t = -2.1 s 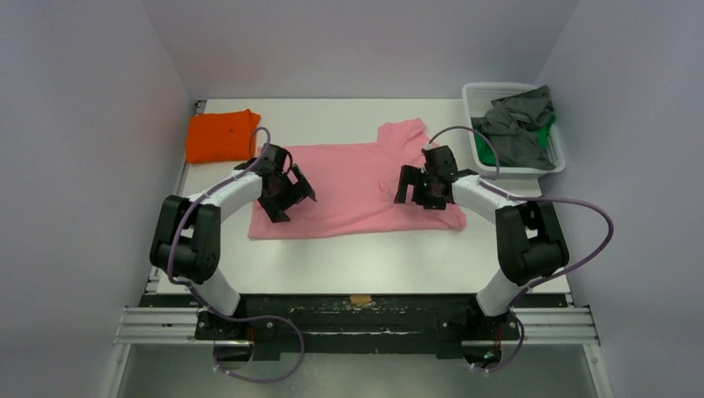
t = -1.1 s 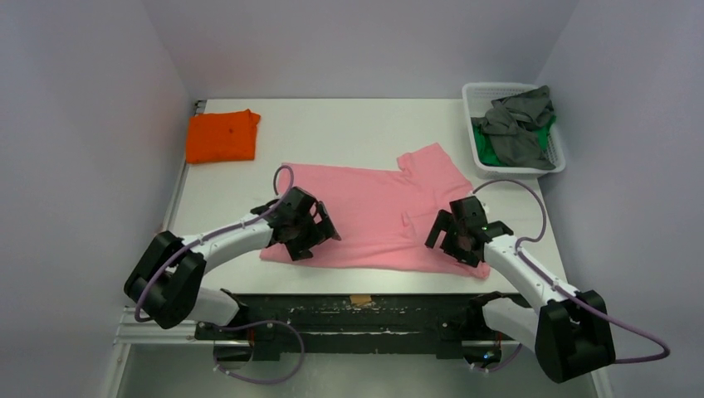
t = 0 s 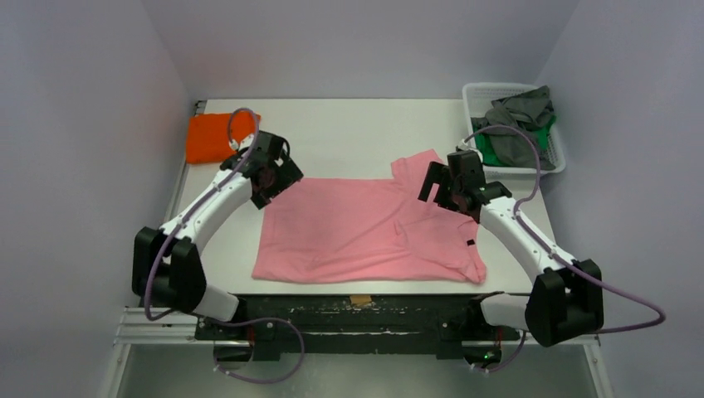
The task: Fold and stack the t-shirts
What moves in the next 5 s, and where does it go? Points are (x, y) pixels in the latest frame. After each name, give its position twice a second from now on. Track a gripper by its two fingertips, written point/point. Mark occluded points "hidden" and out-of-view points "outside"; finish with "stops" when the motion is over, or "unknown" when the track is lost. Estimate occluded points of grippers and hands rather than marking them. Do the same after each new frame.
pink t-shirt: (374, 227) (374, 227) (374, 227) (374, 227) (376, 224) (383, 221) (389, 222) stops
robot's left gripper: (271, 200)/(296, 180) (267, 176)/(290, 160) (268, 177)/(293, 165) (267, 181)/(293, 171) (268, 183)/(293, 171) (274, 184)/(298, 172) (286, 184)/(307, 173) (297, 181)/(297, 181) stops
robot's right gripper: (422, 194)/(451, 204) (419, 192)/(448, 199) (420, 189)/(449, 196) (416, 200)/(444, 206) (417, 215)/(443, 224) (431, 207)/(456, 220) (437, 209)/(463, 222) (441, 214)/(468, 227) (439, 163)/(465, 174) (432, 145)/(450, 150) (441, 152)/(443, 153)

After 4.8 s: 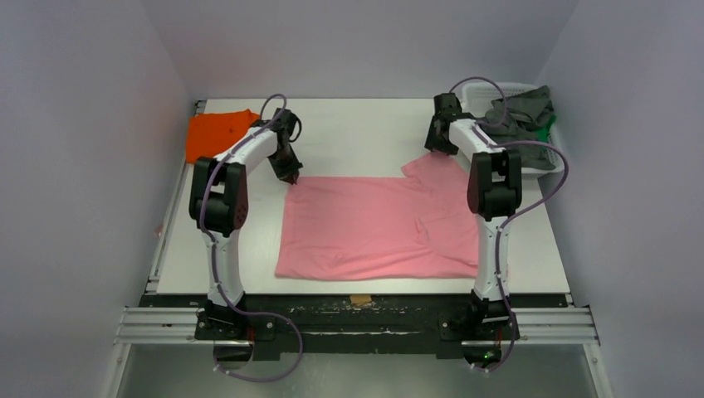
pink t-shirt: (393, 224) (393, 224) (392, 230) (392, 240) (392, 240) (392, 243) (392, 244) (392, 244) (378, 225) (364, 203) (364, 198)
robot's left gripper: (294, 182)/(294, 182) (294, 178)/(294, 178) (293, 197)/(293, 197) (286, 212)/(286, 212) (282, 196)/(282, 196) (276, 233)/(281, 230) (262, 232)/(290, 215) (290, 242)/(318, 230) (296, 256)/(323, 244) (339, 261)/(366, 248) (342, 269)/(372, 260)
robot's right gripper: (435, 149)/(447, 152) (444, 150)/(444, 150) (441, 163)/(441, 163) (460, 196)/(460, 196) (469, 185)/(469, 185) (470, 226)/(480, 231) (451, 212)/(479, 228) (424, 223)/(450, 236) (405, 181)/(430, 193) (351, 125)/(372, 133) (333, 122)/(354, 127)

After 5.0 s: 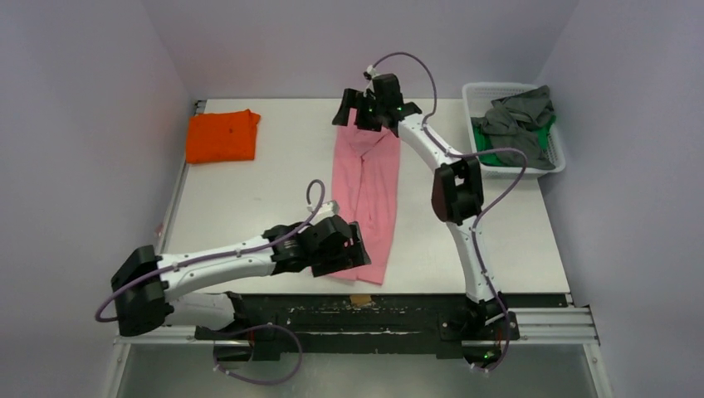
pink t-shirt: (364, 198) (364, 195) (364, 195) (362, 204) (359, 210) (360, 192) (362, 180) stops
robot's left gripper: (338, 266)/(368, 258) (297, 273)/(323, 268) (324, 265)/(324, 265) (325, 284)/(325, 284) (325, 281)/(325, 281) (338, 231)/(338, 231) (335, 187)/(335, 187) (333, 173)/(342, 169) (314, 186)/(341, 175) (319, 231)/(332, 227) (331, 223)/(331, 223)
robot's right gripper: (334, 121)/(356, 124) (372, 218)/(396, 217) (368, 280)/(385, 278) (379, 287)/(379, 287) (379, 290)/(379, 290) (373, 245)/(373, 245) (383, 194)/(383, 194) (383, 175)/(385, 176) (383, 176)/(405, 182) (384, 229)/(401, 232) (383, 229)/(388, 230)

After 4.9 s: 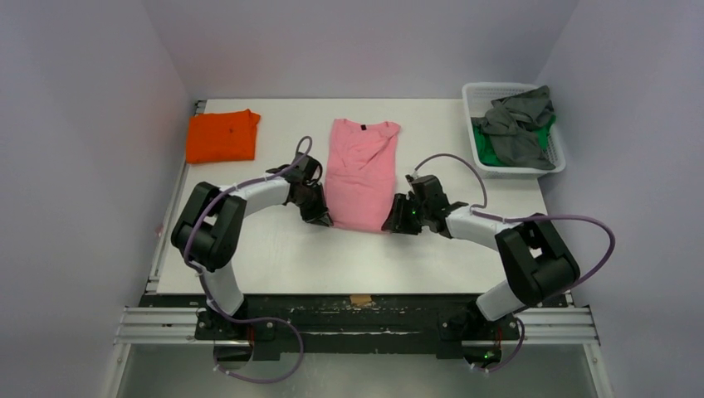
pink t-shirt: (362, 176) (361, 191) (357, 218) (357, 204) (356, 197) (359, 192) (359, 191) (359, 191) (355, 189) (320, 171) (281, 146)
robot's left gripper: (331, 224)/(331, 224) (325, 246)/(325, 246) (323, 261)/(323, 261) (324, 199)/(324, 199) (326, 173)/(326, 173) (325, 169)/(337, 165) (313, 180)/(339, 171) (324, 186)/(339, 181) (334, 186)/(335, 186) (299, 158)/(299, 158) (259, 113)/(259, 113)
robot's right gripper: (383, 229)/(390, 230) (388, 252)/(388, 252) (393, 263)/(393, 263) (398, 201)/(398, 201) (396, 173)/(396, 173) (395, 164)/(400, 165) (401, 161)/(424, 169) (412, 175)/(438, 185) (424, 175)/(451, 186) (428, 176)/(455, 187) (433, 175)/(461, 187)

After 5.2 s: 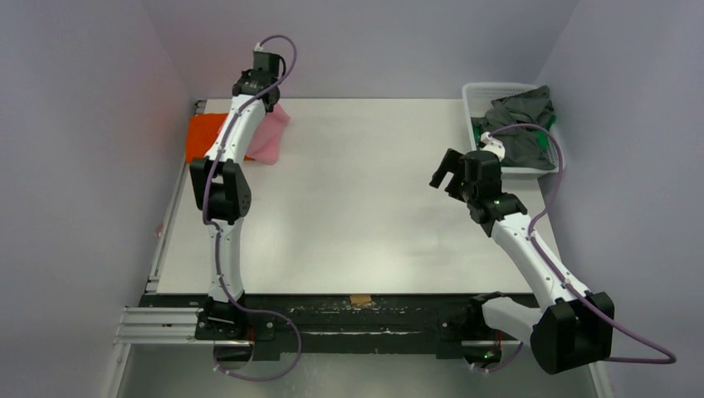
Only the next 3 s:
pink t-shirt: (262, 133) (241, 129) (233, 127) (228, 130) (222, 132) stops
robot's left gripper: (242, 104)/(242, 104) (222, 102)/(222, 102) (203, 104)/(203, 104) (190, 113)/(213, 112) (185, 97)/(216, 82) (275, 216)/(306, 210) (263, 229)/(295, 223)
robot's right gripper: (435, 175)/(463, 187) (435, 176)/(463, 188) (436, 176)/(465, 188) (436, 179)/(465, 191) (443, 181)/(471, 194) (448, 217)/(476, 231) (451, 220)/(479, 234)

